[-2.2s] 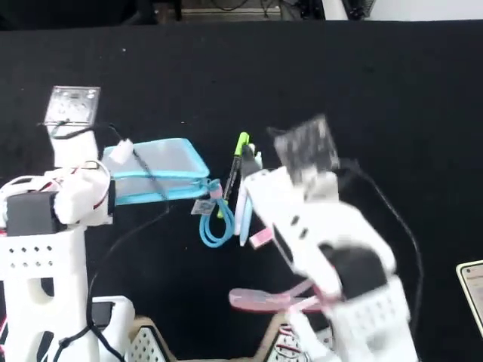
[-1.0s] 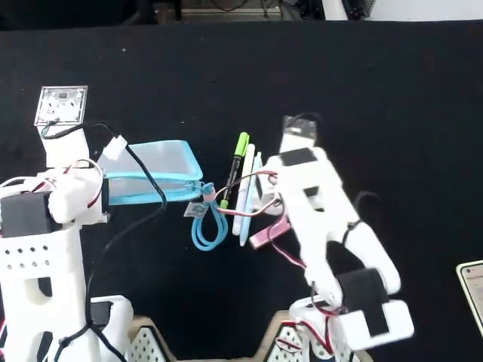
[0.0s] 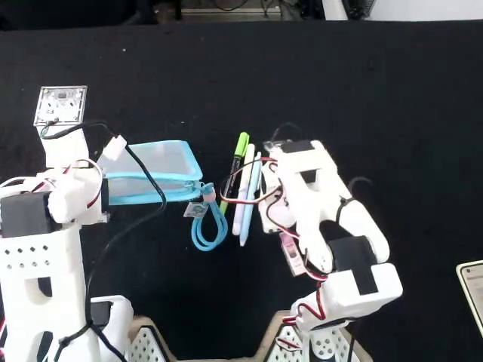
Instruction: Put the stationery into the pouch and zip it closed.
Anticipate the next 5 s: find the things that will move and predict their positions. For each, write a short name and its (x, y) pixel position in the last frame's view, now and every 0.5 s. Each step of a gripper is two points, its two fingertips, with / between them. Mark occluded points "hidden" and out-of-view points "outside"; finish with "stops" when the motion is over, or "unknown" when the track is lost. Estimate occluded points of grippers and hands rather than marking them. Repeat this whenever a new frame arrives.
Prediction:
pink eraser: (292, 253) (292, 254) (295, 238) (297, 221) hidden (315, 219) (308, 215) (302, 214) (301, 202) hidden (185, 202)
right gripper: (281, 250)/(299, 242) (283, 253)/(300, 244) (286, 237)/(303, 228) (289, 220)/(306, 211) (287, 188)/(303, 178) (297, 193)/(313, 184) (299, 210)/(316, 203) (293, 207)/(310, 203) (291, 192)/(309, 188) (252, 176)/(268, 165) (172, 208)/(188, 189)

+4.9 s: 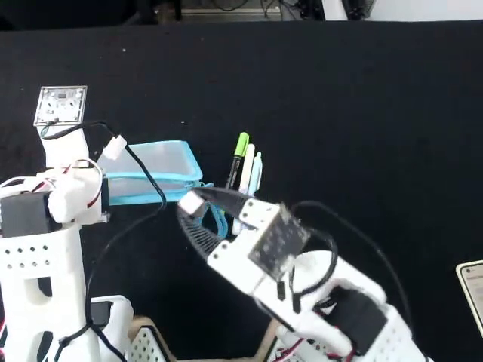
pink eraser: (192, 203) (156, 201) (168, 179) (156, 179) (156, 188) (164, 185) hidden hidden hidden hidden hidden
right gripper: (179, 209)/(195, 189) (145, 206)/(159, 187) (159, 185)/(174, 167) (146, 186)/(159, 167) (146, 195)/(160, 175) (155, 194)/(169, 175) (177, 188)/(198, 169) (204, 181)/(230, 161) (246, 162)/(271, 144) (266, 145)/(289, 143) (251, 162)/(275, 161)

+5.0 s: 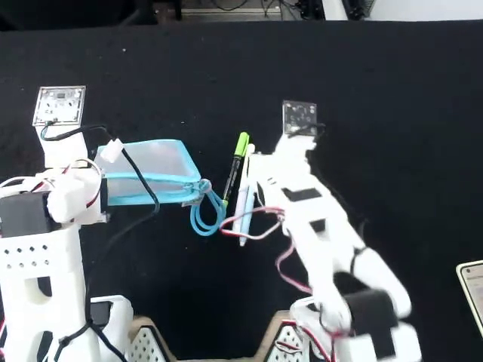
light blue pen: (251, 198) (250, 199) (259, 199) (282, 199) (292, 208) (293, 207) (286, 205) (257, 192) (222, 198) (184, 208) (173, 199)
right gripper: (251, 162)/(275, 161) (251, 172)/(267, 171) (257, 181)/(267, 179) (272, 189)/(281, 182) (281, 202)/(291, 195) (281, 200)/(291, 193) (275, 199)/(285, 191) (244, 188)/(255, 175) (209, 200)/(223, 183) (175, 214)/(190, 196) (160, 204)/(174, 187)

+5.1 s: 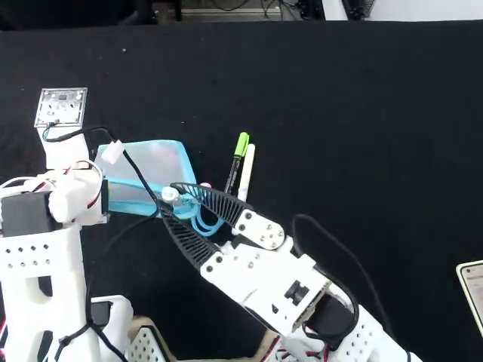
white pen: (243, 189) (243, 189) (243, 189) (243, 189) (243, 189) (243, 189) (243, 189) (243, 189) (243, 189) (243, 189) (254, 189)
right gripper: (158, 201)/(172, 185) (160, 199)/(173, 182) (160, 197)/(173, 180) (158, 196)/(171, 181) (157, 209)/(166, 193) (161, 219)/(174, 192) (199, 191)/(214, 172) (239, 159)/(256, 151) (255, 146)/(275, 145) (245, 161)/(263, 160) (248, 166)/(261, 164)

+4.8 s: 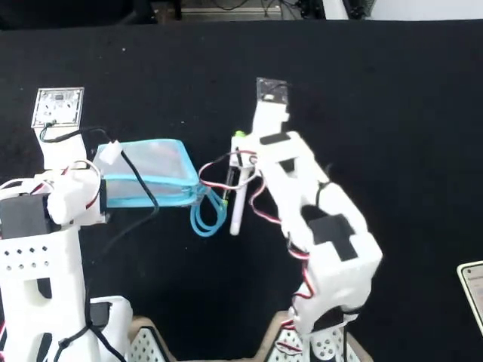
white pen: (241, 189) (274, 189) (291, 194) (294, 193) (298, 184) (268, 174) (217, 184) (177, 204) (154, 201) (145, 194) (140, 181)
right gripper: (239, 165)/(251, 164) (263, 167)/(275, 164) (275, 178)/(285, 171) (276, 178)/(285, 170) (279, 168)/(289, 160) (255, 170)/(267, 158) (207, 190)/(222, 174) (166, 209)/(179, 192) (152, 214)/(162, 195) (166, 218)/(179, 189) (210, 180)/(233, 157)

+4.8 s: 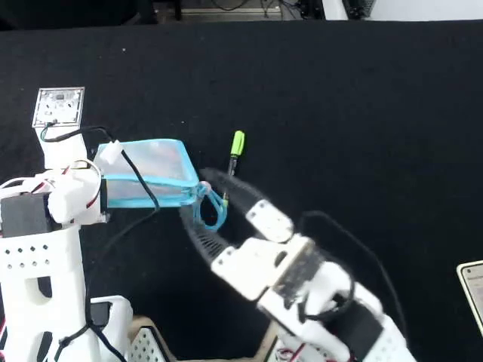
green and black marker: (231, 172) (231, 172) (231, 172) (231, 172) (242, 175) (259, 184) (277, 194) (296, 205) (271, 199) (236, 190) (204, 185)
right gripper: (182, 207)/(202, 171) (252, 140)/(281, 135) (233, 139)/(258, 140) (229, 158)/(248, 153) (239, 154)/(251, 153) (251, 164)/(262, 162) (265, 178)/(275, 174) (278, 193)/(288, 185) (254, 193)/(265, 182) (220, 189)/(232, 174) (189, 189)/(203, 170)

